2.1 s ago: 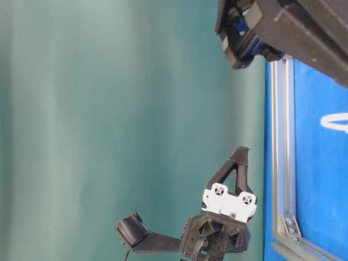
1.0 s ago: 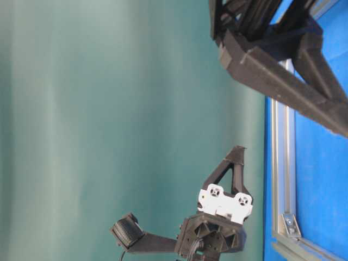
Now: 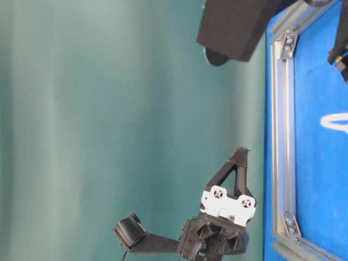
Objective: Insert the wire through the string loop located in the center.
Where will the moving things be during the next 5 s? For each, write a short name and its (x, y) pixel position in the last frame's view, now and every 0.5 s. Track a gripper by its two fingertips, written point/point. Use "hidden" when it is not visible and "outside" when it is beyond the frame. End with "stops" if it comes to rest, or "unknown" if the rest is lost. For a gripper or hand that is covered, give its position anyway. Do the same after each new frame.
black wire with USB plug: hidden hidden hidden hidden hidden hidden hidden hidden hidden (344, 52) (333, 64)
right gripper: outside outside outside outside outside outside outside outside outside (343, 3)/(338, 5) (332, 18)/(326, 22)

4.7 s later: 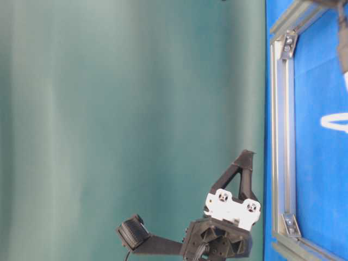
black wire with USB plug: (344, 52) (325, 73) (325, 73) (325, 74) (325, 74) (325, 74) (334, 83) (340, 116) (340, 137) stops
left gripper: (251, 152)/(249, 151) (251, 151)/(249, 150) (251, 151)/(249, 150) (251, 151)/(249, 150) (251, 151)/(249, 150) (251, 151)/(249, 150) (251, 151)/(249, 150) (252, 151)/(249, 150) (259, 153)/(256, 152) (270, 158)/(267, 156) (291, 162)/(287, 160)
right gripper: (343, 3)/(338, 5) (324, 30)/(317, 34) (324, 31)/(317, 35) (324, 31)/(317, 35) (324, 31)/(317, 35) (324, 31)/(317, 35) (333, 40)/(326, 44) (341, 80)/(334, 84) (342, 108)/(336, 111) (343, 111)/(336, 114) (344, 113)/(337, 115)

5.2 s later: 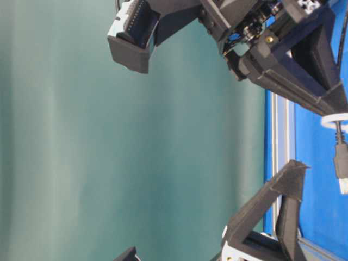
left gripper: (302, 164)/(299, 162) (294, 158)/(289, 156) (300, 160)/(285, 157) (315, 158)/(298, 155) (338, 154)/(322, 152) (347, 153)/(332, 152) (347, 153)/(332, 152) (347, 154)/(334, 153) (347, 158)/(342, 158) stops
right gripper: (344, 113)/(337, 115) (344, 113)/(337, 115) (344, 113)/(337, 115) (344, 113)/(337, 115) (344, 113)/(337, 115) (344, 113)/(337, 115) (344, 113)/(337, 115) (344, 113)/(337, 115) (344, 113)/(337, 115) (344, 110)/(336, 115) (347, 99)/(331, 115)

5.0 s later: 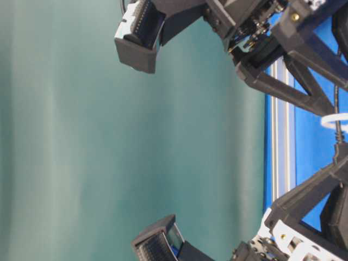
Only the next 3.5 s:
black wire with USB plug: (339, 132) (330, 164) (333, 206) (334, 213) hidden hidden hidden hidden
left gripper: (347, 157)/(344, 156) (346, 223)/(341, 220) outside outside outside outside outside outside
right gripper: (347, 99)/(331, 115) (347, 96)/(331, 113) (347, 96)/(331, 113) (347, 95)/(332, 112) (347, 95)/(332, 111) (341, 90)/(312, 108) (313, 83)/(281, 101) (286, 78)/(259, 97)

